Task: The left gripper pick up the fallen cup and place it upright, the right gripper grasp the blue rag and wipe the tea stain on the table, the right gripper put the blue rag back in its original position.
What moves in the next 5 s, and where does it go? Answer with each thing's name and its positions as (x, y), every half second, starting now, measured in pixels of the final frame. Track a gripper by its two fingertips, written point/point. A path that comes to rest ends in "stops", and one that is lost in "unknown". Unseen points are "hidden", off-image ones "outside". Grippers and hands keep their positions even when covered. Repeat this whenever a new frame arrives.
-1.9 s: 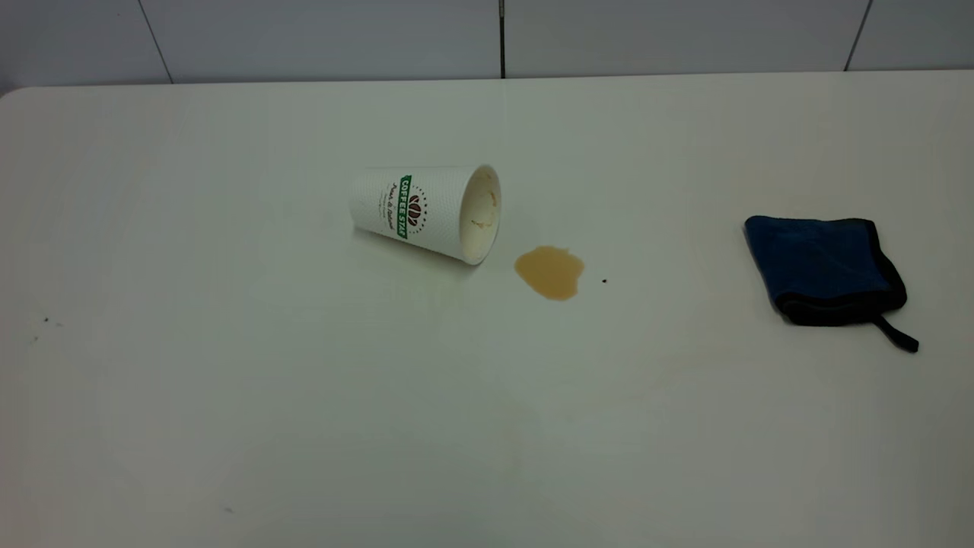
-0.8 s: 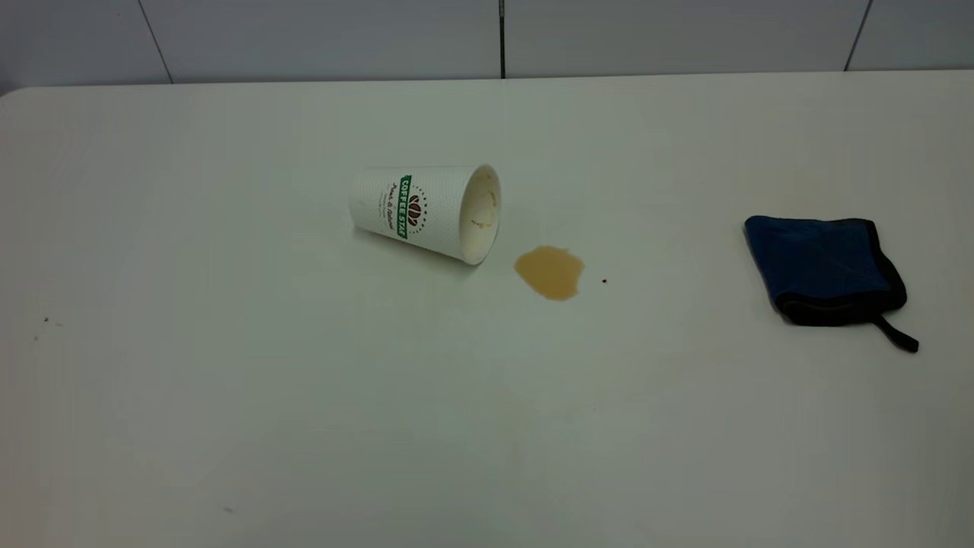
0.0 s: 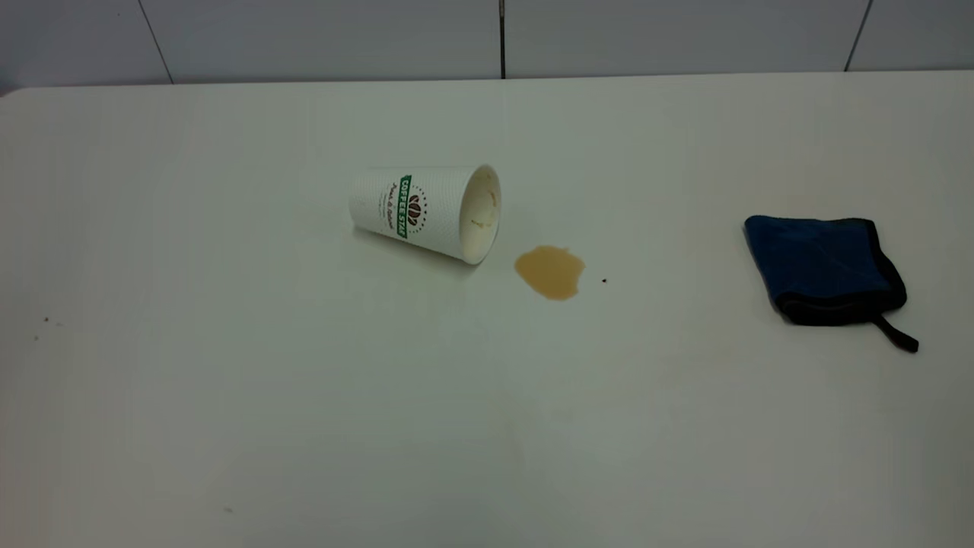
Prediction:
white paper cup: (428, 212) (428, 212) (428, 212) (428, 212) (428, 212) (425, 212) (423, 213) (415, 202) (404, 183) (393, 165) (398, 160)
robot's left gripper: outside outside (267, 82)/(332, 121) (470, 95)/(530, 141) (491, 125)/(542, 169) (456, 137)/(504, 179) (422, 154)/(468, 194) (411, 145)/(414, 148) (381, 43)/(383, 44) (354, 92)/(355, 93) (386, 137)/(388, 138)

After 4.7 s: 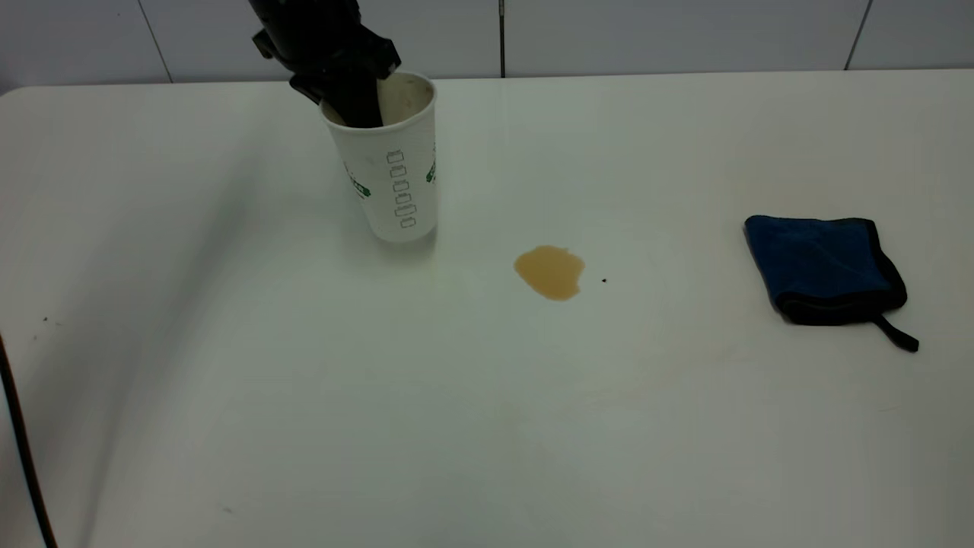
white paper cup: (388, 157) (406, 163) (424, 170) (434, 174) stops
robot's left gripper: (373, 131)/(375, 132) (391, 156)/(393, 157) (426, 152)/(428, 153) (418, 145)/(439, 156) (410, 84)/(444, 99) outside outside outside outside outside outside

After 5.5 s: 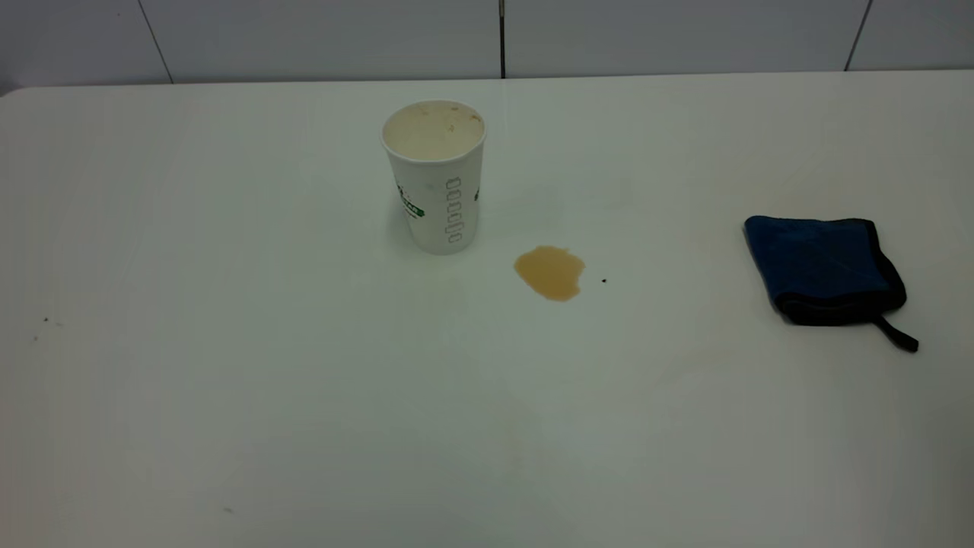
blue rag with black trim: (826, 271) (826, 271) (826, 271) (796, 264) (727, 249) (637, 255) (580, 312) (584, 347) (574, 318) (684, 338) (827, 265)
robot's right gripper: outside (930, 113)/outside (785, 222)/(843, 211) (800, 248)/(852, 238) (790, 239)/(795, 237) (601, 213)/(604, 211) (542, 290)/(545, 288) (645, 279)/(649, 277) (525, 310)/(529, 308) (688, 300)/(691, 298) (823, 239)/(830, 237)

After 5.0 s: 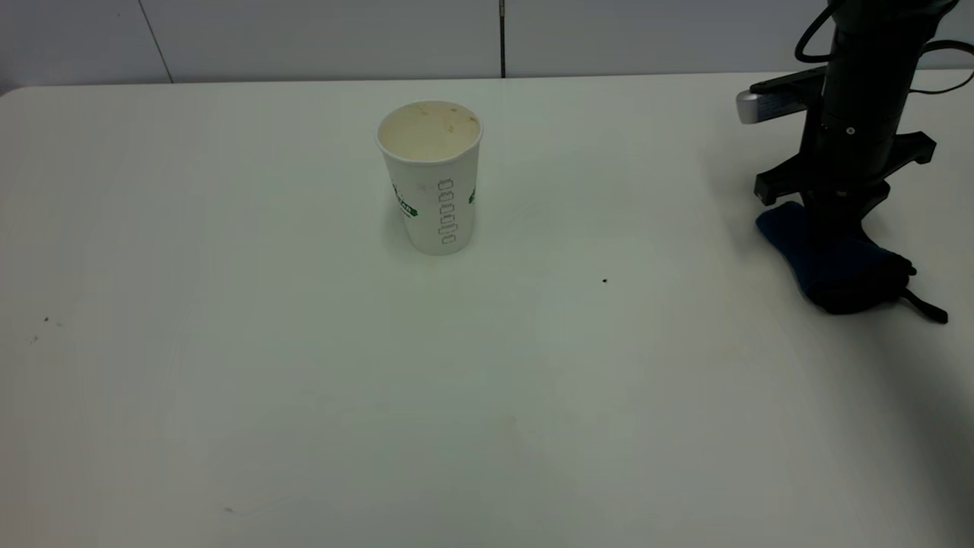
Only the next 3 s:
robot's right gripper: (822, 239)/(831, 237) (824, 125)/(903, 112) outside outside outside outside outside

